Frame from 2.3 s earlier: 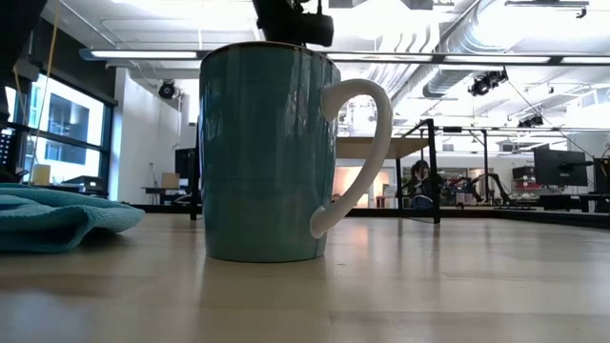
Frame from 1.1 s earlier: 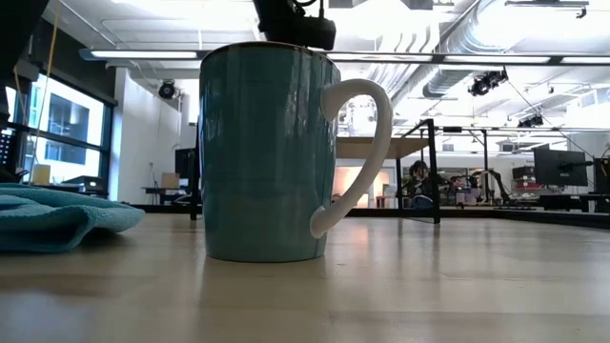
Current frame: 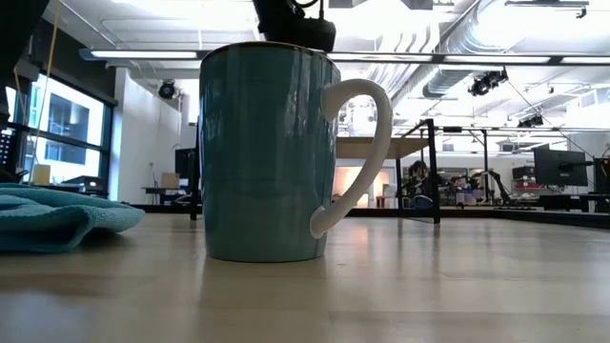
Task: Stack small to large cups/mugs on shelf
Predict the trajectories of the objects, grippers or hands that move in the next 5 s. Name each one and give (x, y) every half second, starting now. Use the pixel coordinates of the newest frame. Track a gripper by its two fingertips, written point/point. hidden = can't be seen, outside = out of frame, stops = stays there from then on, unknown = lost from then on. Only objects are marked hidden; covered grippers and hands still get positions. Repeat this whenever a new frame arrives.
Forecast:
robot's left gripper: (301, 93)/(301, 97) (301, 93)/(301, 97) (301, 92)/(301, 98) (301, 90)/(301, 99) (302, 91)/(300, 100) (307, 79)/(306, 88) (304, 79)/(303, 86) (305, 85)/(303, 91) (305, 90)/(303, 94) (306, 91)/(304, 94) (301, 96)/(300, 97)

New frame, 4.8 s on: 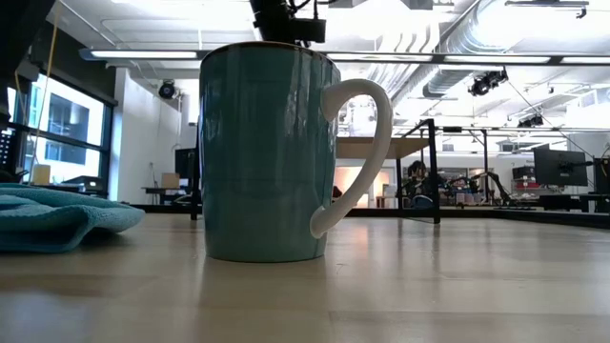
robot's left gripper: (301, 95)/(299, 97) (301, 96)/(300, 97) (297, 99)/(296, 100) (291, 101)/(290, 102) (291, 98)/(290, 99) (288, 89)/(287, 90) (287, 91)/(285, 93) (287, 92)/(285, 93) (288, 95)/(286, 97) stops

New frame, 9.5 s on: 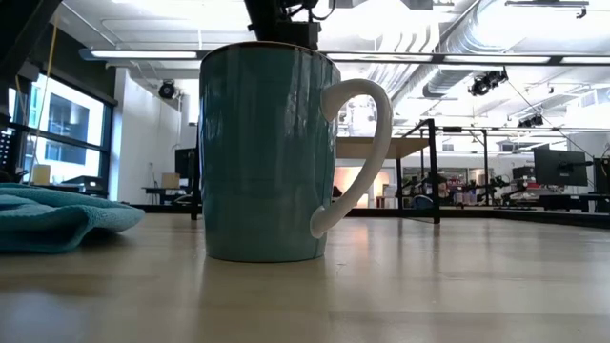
robot's left gripper: (295, 98)/(293, 100) (294, 99)/(292, 100) (291, 101)/(288, 102) (291, 100)/(287, 102) (292, 100)/(286, 103) (293, 99)/(285, 103) (294, 99)/(286, 103) (295, 98)/(288, 103) (298, 97)/(291, 102) (301, 96)/(294, 100) (308, 93)/(300, 97)

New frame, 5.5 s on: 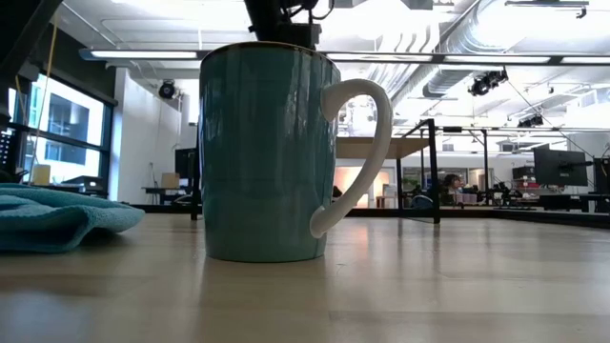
robot's left gripper: (299, 97)/(291, 101) (296, 97)/(288, 102) (294, 80)/(287, 84) (291, 24)/(288, 26) outside outside outside outside outside outside outside

